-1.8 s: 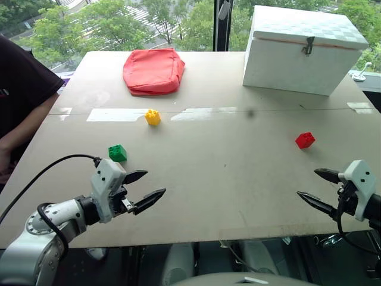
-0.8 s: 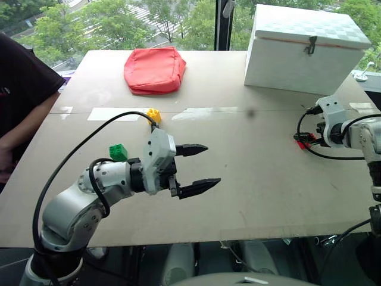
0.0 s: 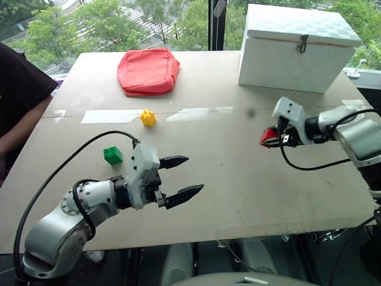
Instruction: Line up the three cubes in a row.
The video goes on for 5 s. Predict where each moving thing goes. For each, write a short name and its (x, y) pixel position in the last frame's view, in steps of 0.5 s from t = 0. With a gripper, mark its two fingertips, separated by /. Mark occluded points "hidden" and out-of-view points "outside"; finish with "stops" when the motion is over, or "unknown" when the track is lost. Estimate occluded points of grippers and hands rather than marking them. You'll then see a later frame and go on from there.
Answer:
red cube: (269, 138) (249, 145) (243, 148) (248, 153) (248, 153) (248, 152) (248, 151) (250, 152) stops
green cube: (117, 154) (117, 154) (117, 154) (117, 154) (117, 154) (117, 154) (117, 154) (117, 154) (125, 153) (166, 149) (198, 150)
left gripper: (189, 159)/(204, 185) (183, 160)/(200, 187) (180, 162)/(199, 189) (177, 167)/(196, 194) (173, 170)/(192, 196) (170, 171)/(189, 196) (133, 162)/(158, 175) (108, 154)/(134, 153) (118, 151)/(139, 147) (166, 146)/(176, 152) (201, 144)/(205, 156)
right gripper: (266, 133)/(261, 144) (247, 140)/(245, 153) (240, 142)/(239, 156) (235, 133)/(239, 157) (242, 137)/(247, 161) (246, 137)/(251, 160) (250, 129)/(250, 155) (250, 127)/(245, 160) (251, 132)/(244, 170) (265, 147)/(254, 181) (276, 156)/(260, 187)

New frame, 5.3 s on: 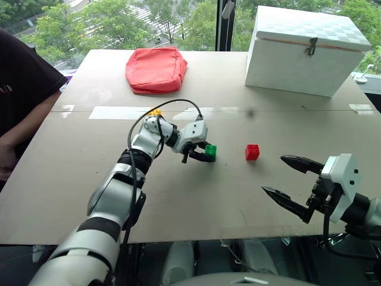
green cube: (210, 153) (214, 153) (217, 153) stops
yellow cube: (153, 117) (153, 117) (153, 117) (153, 117) (153, 117) (153, 117) (152, 116) (169, 131) (182, 145) (186, 152) (189, 152)
left gripper: (213, 147)/(215, 160) (216, 144)/(217, 160) (219, 140)/(218, 160) (174, 112)/(187, 121) (150, 104)/(170, 108) (148, 110)/(167, 114) (147, 114)/(162, 117) (167, 130)/(175, 137) (183, 142)/(186, 153) (187, 146)/(189, 160) (189, 146)/(190, 167)
right gripper: (280, 157)/(261, 186) (283, 158)/(262, 186) (284, 160)/(263, 187) (276, 149)/(257, 179) (269, 138)/(250, 169) (267, 134)/(246, 165) (265, 137)/(245, 167) (266, 144)/(247, 174) (270, 151)/(252, 181) (274, 156)/(256, 185) (278, 158)/(259, 187)

